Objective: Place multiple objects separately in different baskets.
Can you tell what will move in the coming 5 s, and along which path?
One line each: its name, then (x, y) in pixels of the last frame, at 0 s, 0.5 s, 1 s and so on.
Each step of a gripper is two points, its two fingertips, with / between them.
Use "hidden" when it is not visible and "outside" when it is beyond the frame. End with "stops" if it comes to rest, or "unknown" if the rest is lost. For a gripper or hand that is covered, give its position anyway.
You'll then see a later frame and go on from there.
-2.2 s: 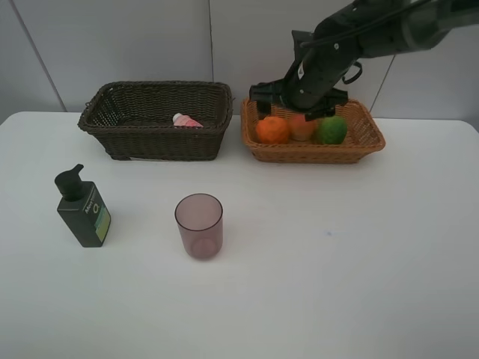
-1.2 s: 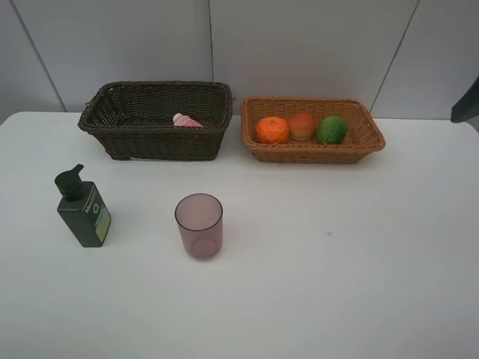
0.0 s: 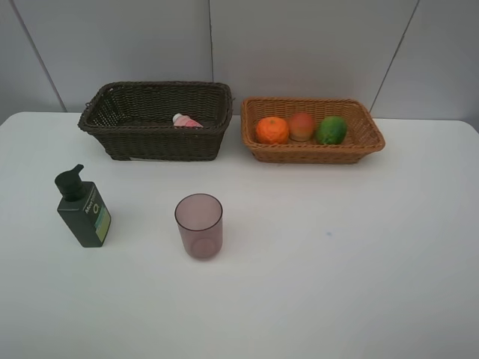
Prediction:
left gripper: outside outside outside outside outside outside outside (16, 138)/(75, 128) (30, 158)/(87, 154) (39, 176)/(96, 173) (45, 189)/(103, 187)

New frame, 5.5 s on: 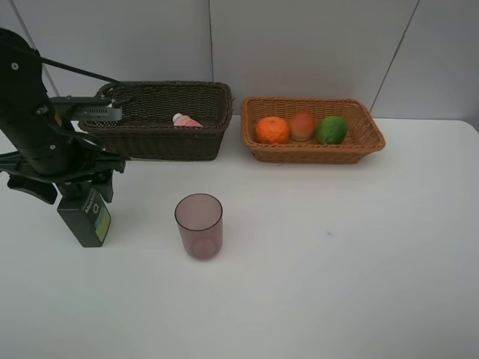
dark green pump bottle: (83, 208) (83, 208) (85, 209) (85, 195) (85, 126) (100, 65) (143, 101) (148, 111) (147, 117) stops
left gripper: (52, 203)/(109, 201) (64, 212)/(111, 209) (73, 212)/(100, 210) (72, 198)/(100, 196) (72, 128)/(101, 127) (88, 69)/(113, 69) (138, 107)/(154, 105) (142, 116)/(158, 113) (134, 113)/(159, 109) (117, 89)/(155, 89) (148, 134)/(177, 141)

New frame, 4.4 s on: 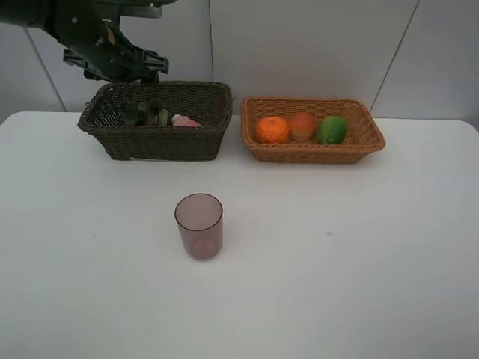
translucent purple cup: (199, 226) (199, 226) (199, 226) (199, 226) (199, 226) (199, 226) (198, 226) (195, 225) (195, 214) (194, 148) (193, 82)
left gripper: (113, 84)/(152, 83) (144, 129)/(174, 134) (176, 174)/(196, 186) (189, 197)/(206, 212) (189, 204)/(208, 220) (189, 213)/(210, 226) (188, 225)/(210, 228) (187, 221)/(211, 227) (186, 211)/(211, 215) (182, 145)/(208, 141) (178, 79)/(205, 68)

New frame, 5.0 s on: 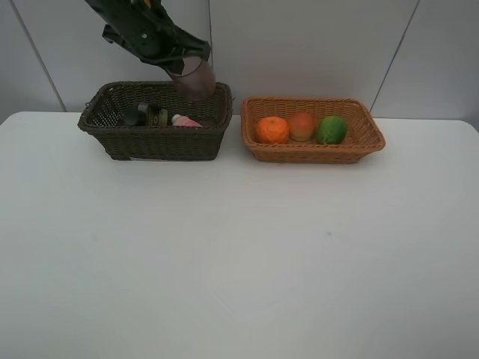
translucent purple cup: (193, 76) (200, 92) (206, 106) (208, 112) stops
left gripper: (177, 73)/(204, 62) (188, 93)/(207, 83) (195, 110)/(210, 102) (191, 110)/(209, 105) (160, 90)/(189, 93) (81, 85)/(129, 85) outside outside outside outside outside

